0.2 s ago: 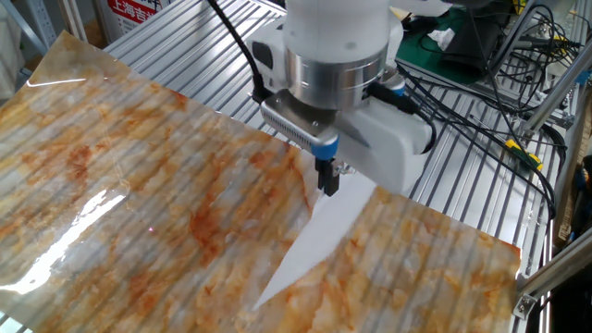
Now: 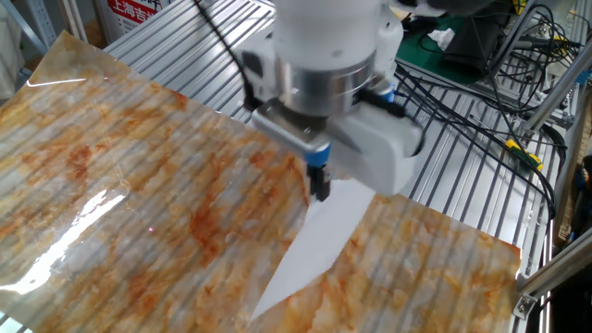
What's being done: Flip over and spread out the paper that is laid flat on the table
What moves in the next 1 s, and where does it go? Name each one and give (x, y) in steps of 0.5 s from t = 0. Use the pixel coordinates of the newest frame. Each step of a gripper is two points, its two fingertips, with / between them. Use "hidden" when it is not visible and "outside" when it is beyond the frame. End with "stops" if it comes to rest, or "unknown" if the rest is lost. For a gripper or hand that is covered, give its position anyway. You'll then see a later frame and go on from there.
white sheet of paper: (314, 239) (290, 253) (276, 266)
gripper: (315, 199)/(315, 199) (285, 216)/(285, 216) (274, 223)/(274, 223)

